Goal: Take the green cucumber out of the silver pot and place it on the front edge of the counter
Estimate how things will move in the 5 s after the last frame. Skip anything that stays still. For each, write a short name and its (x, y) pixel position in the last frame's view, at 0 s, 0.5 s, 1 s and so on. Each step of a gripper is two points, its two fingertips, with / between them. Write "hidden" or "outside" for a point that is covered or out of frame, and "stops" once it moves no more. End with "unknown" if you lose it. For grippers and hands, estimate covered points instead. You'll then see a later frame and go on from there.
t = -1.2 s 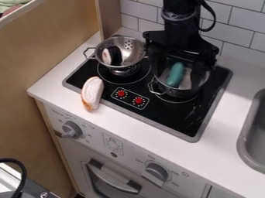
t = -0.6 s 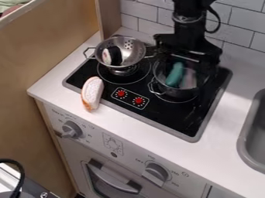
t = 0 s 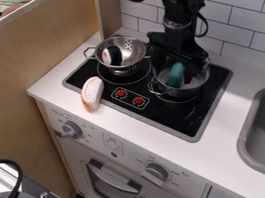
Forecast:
green cucumber: (175, 75) (174, 77) (173, 80) (175, 82) (174, 80) (163, 81) (160, 117) (165, 133) (166, 132) (167, 134) (167, 134)
black robot gripper: (158, 71)/(187, 83) (158, 77)/(187, 89) (159, 82)/(186, 93) (162, 85)/(184, 94) (163, 85)/(181, 92) (152, 87)/(170, 94) (148, 124)/(167, 132) (154, 140)/(172, 149) (156, 139)/(172, 148) (152, 134)/(178, 150) (152, 123)/(186, 142)

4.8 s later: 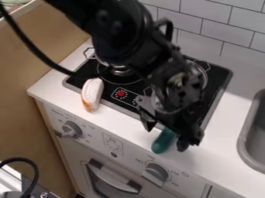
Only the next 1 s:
black robot gripper: (149, 131)/(181, 151) (156, 112)/(193, 129) (158, 77)/(195, 92)

